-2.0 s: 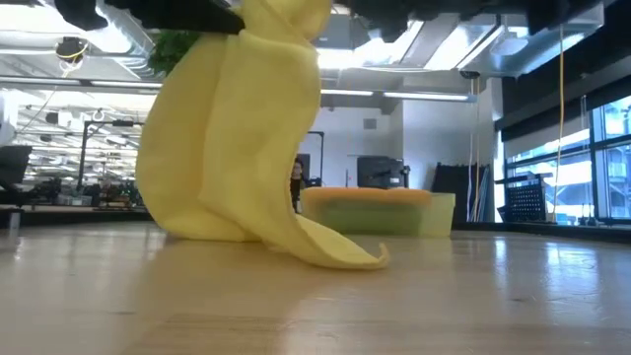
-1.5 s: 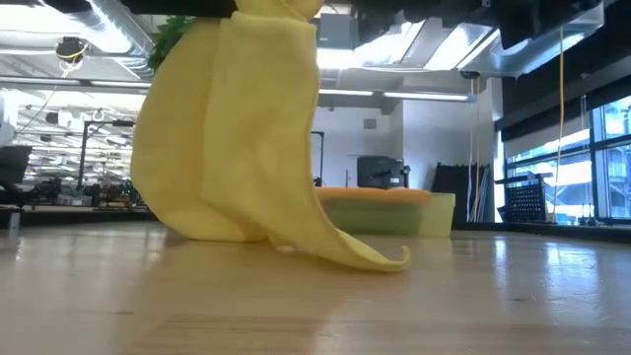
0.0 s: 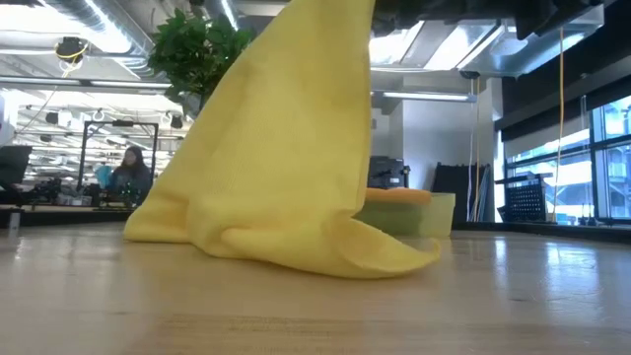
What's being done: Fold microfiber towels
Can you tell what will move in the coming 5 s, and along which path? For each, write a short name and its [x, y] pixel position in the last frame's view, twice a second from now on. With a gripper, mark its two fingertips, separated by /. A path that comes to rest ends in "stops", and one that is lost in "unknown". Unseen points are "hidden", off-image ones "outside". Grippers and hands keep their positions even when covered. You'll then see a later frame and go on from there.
yellow microfiber towel: [281, 153] [291, 133] [355, 128] [368, 137] [382, 146] [381, 165] [339, 176] [315, 174] [317, 171] [317, 171] [300, 156]
robot's left gripper: outside outside [325, 34]/outside [349, 83]/[323, 40] [401, 5]/outside [371, 13]/[371, 12] outside outside [354, 44]/[379, 40] [356, 51]/[383, 44] [343, 31]/[349, 31]
robot's right gripper: outside outside outside outside outside outside [341, 22]/[341, 22] [341, 19]/[341, 19] [340, 24]/[340, 25] [340, 25]/[340, 25] [340, 32]/[340, 32]

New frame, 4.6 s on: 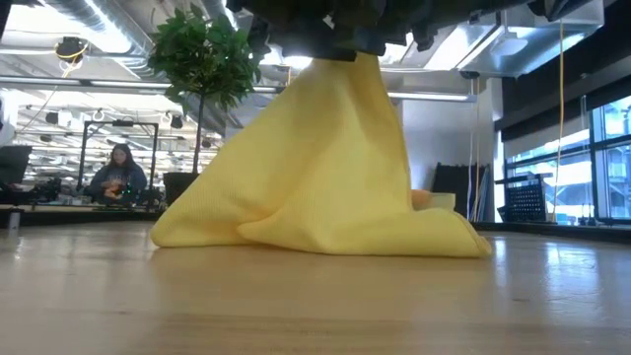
yellow microfiber towel: [317, 171] [296, 152] [274, 133] [257, 118] [256, 116] [238, 110] [257, 116] [263, 114] [258, 129] [315, 117] [336, 113]
robot's left gripper: [356, 52]/[383, 46] [338, 12]/[340, 12] outside outside outside outside outside outside outside outside [257, 6]/[257, 6]
robot's right gripper: [339, 24]/[339, 24] [340, 33]/[340, 33] outside [310, 22]/[313, 38] outside/[275, 22] [274, 67]/[280, 87] [268, 104]/[271, 116] [308, 79]/[307, 80] outside outside outside

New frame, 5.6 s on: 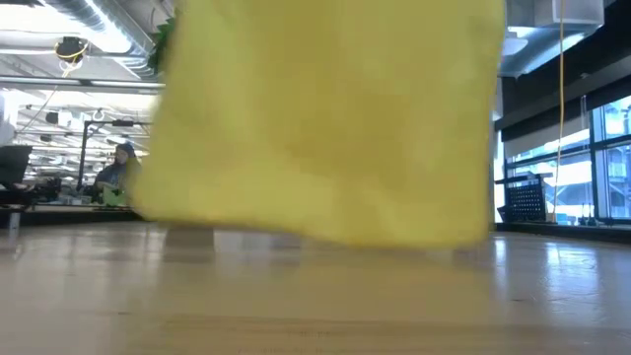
yellow microfiber towel: [325, 99] [335, 79] [434, 187] [456, 212] [456, 210] [456, 209] [456, 208] [455, 208] [449, 207] [426, 191] [410, 145]
robot's left gripper: outside outside [183, 107]/[183, 107] [237, 108]/[237, 108] [323, 182]/[324, 189] [346, 201]/[347, 208] [340, 209]/[342, 220] [345, 213]/[348, 224] [328, 217]/[328, 217] [287, 116]/[287, 116] outside
robot's right gripper: outside outside [458, 65]/[458, 65] [451, 97]/[451, 97] [449, 90]/[449, 90] [449, 89]/[449, 89] [448, 86]/[448, 86] [448, 85]/[448, 85] [451, 88]/[451, 88] [446, 79]/[446, 79] outside

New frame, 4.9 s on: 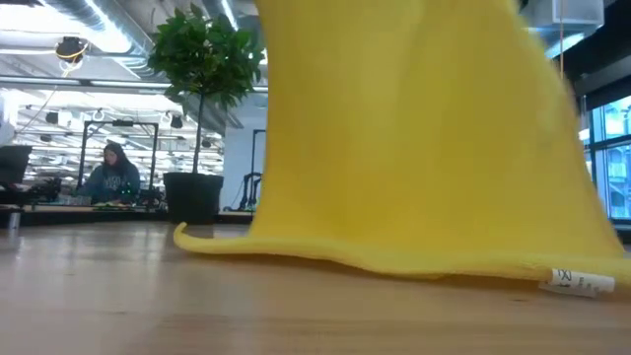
yellow microfiber towel: [414, 148] [394, 133] [342, 165] [323, 213] [330, 230] [333, 222] [333, 217] [342, 217] [348, 226] [355, 241] [363, 260]
robot's left gripper: outside outside outside [168, 29]/[168, 29] [213, 118]/[213, 118] [218, 144]/[218, 144] [188, 122]/[188, 122] [129, 129]/[129, 129] [59, 188]/[59, 188] [3, 200]/[3, 200] [68, 147]/[52, 148]
robot's right gripper: outside outside outside [464, 35]/[464, 36] [437, 112]/[437, 113] [449, 161]/[449, 161] [487, 132]/[487, 133] [561, 140]/[560, 141] outside outside outside

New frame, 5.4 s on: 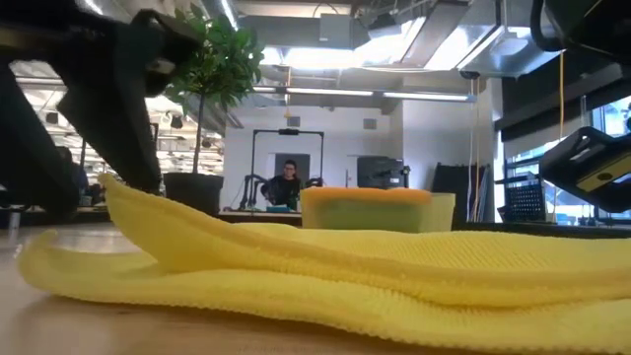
yellow microfiber towel: [370, 276] [370, 276] [370, 276] [370, 276] [373, 276] [373, 276] [374, 271] [375, 269] [365, 282] [355, 286] [355, 286]
robot's left gripper: [150, 182]/[77, 199] [155, 195]/[106, 212] [126, 224]/[126, 224] [134, 185]/[85, 195] [200, 184]/[156, 200] [179, 193]/[125, 205] [159, 202]/[159, 202] [150, 143]/[150, 143] [91, 136]/[75, 136] [201, 130]/[173, 131] [220, 95]/[210, 87]
robot's right gripper: outside outside outside outside outside outside outside outside outside outside [598, 95]/[559, 118]

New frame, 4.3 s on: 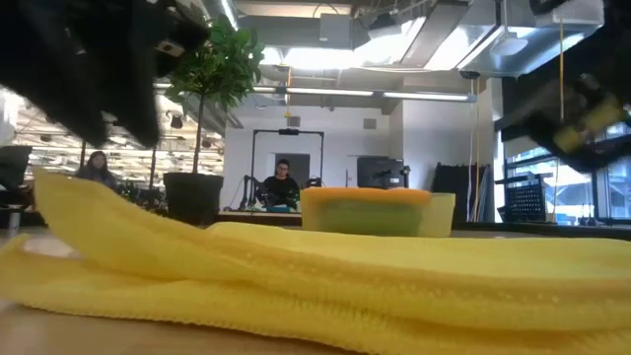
yellow microfiber towel: [355, 286] [355, 286] [355, 286] [355, 279] [374, 265] [370, 259] [369, 259] [365, 254] [351, 249] stops
robot's left gripper: [143, 142]/[98, 141] [188, 117]/[169, 115] [245, 166]/[241, 161] [257, 246]/[254, 247] [282, 233]/[282, 237] [340, 153]/[342, 153] [297, 129]/[293, 126] [210, 235]/[208, 240] [242, 222]/[241, 229] [253, 163]/[248, 168] [241, 184]/[237, 190]
robot's right gripper: outside outside/[594, 45] [559, 196]/[539, 206] [628, 208]/[595, 221] outside/[615, 231] [625, 162]/[584, 178] [525, 72]/[515, 80] [583, 225]/[580, 225] [589, 216]/[582, 217] [562, 61]/[553, 67] [516, 83]/[472, 90]

